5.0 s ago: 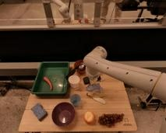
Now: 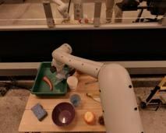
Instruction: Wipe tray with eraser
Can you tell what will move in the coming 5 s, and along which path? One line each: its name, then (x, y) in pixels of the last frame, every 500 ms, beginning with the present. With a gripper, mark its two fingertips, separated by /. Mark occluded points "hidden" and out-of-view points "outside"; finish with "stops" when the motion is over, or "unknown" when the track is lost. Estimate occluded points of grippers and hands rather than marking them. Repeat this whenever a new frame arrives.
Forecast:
black eraser: (53, 69) (53, 69) (52, 69) (52, 69) (52, 69) (52, 70) (51, 72) (51, 75) (50, 77) (50, 79) (50, 81)
gray-blue cloth: (61, 78) (60, 77) (60, 76) (60, 75) (60, 75) (59, 76) (59, 77) (59, 79) (59, 80) (59, 81) (59, 83)
robot gripper: (54, 72)/(59, 75) (53, 71)/(59, 74) (53, 71)/(58, 74) (52, 71)/(58, 74) (52, 71)/(58, 74) (52, 71)/(57, 75) (51, 73)/(57, 76) (50, 75)/(56, 77) (49, 76)/(56, 79) (48, 78)/(55, 80) (47, 79)/(54, 81)

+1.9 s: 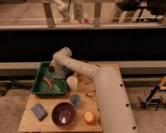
black eraser: (52, 69) (52, 70) (51, 72) (51, 74) (50, 76) (50, 79) (50, 81) (49, 82) (49, 83) (49, 84) (49, 85)
gray-blue cloth: (60, 75) (59, 76) (59, 77) (59, 78) (59, 80) (59, 81) (59, 83) (59, 83) (59, 84) (59, 85) (59, 86)
red sausage: (49, 83) (49, 83) (48, 83) (48, 83) (47, 84) (47, 84) (46, 85) stops
robot gripper: (52, 71)/(58, 74) (52, 71)/(58, 74) (51, 73)/(57, 76) (50, 74)/(56, 77) (49, 76)/(56, 78) (48, 78)/(55, 80) (47, 79)/(55, 81) (47, 80)/(54, 82) (47, 81)/(54, 83) (47, 82)/(54, 83) (46, 82)/(54, 84)

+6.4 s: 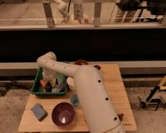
black eraser: (48, 87) (48, 87) (50, 87) (55, 86) (57, 83) (57, 78) (57, 75) (51, 74) (49, 75) (47, 79) (50, 81)
gray-blue cloth: (59, 88) (59, 88) (60, 88) (61, 87) (62, 85) (62, 80) (63, 78) (59, 78) (57, 77) (56, 81) (58, 82)
brown bowl: (81, 67) (81, 67) (81, 67) (82, 67) (83, 66) (84, 65) stops
black-handled metal scoop: hidden hidden hidden (75, 70) (76, 69) (76, 67) (78, 65) (78, 64) (78, 64) (78, 64) hidden
robot gripper: (46, 84)/(53, 86) (46, 84)/(53, 87) (47, 85)/(55, 87) (52, 84)/(60, 85) (54, 81)/(61, 83) (54, 76)/(61, 78) (54, 74)/(61, 75) (48, 73)/(55, 75) (46, 73)/(53, 75) (44, 77)/(52, 79) (46, 79)/(54, 80)

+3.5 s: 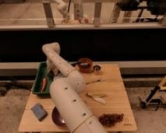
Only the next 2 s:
black eraser: (51, 74) (49, 75) (47, 79) (50, 81) (52, 82)
gray-blue cloth: (59, 78) (57, 77) (56, 81) (58, 82) (60, 83)
robot gripper: (48, 73)/(55, 75) (46, 73)/(53, 75) (44, 77)/(52, 79) (46, 79)/(54, 80) (49, 81)/(57, 82)

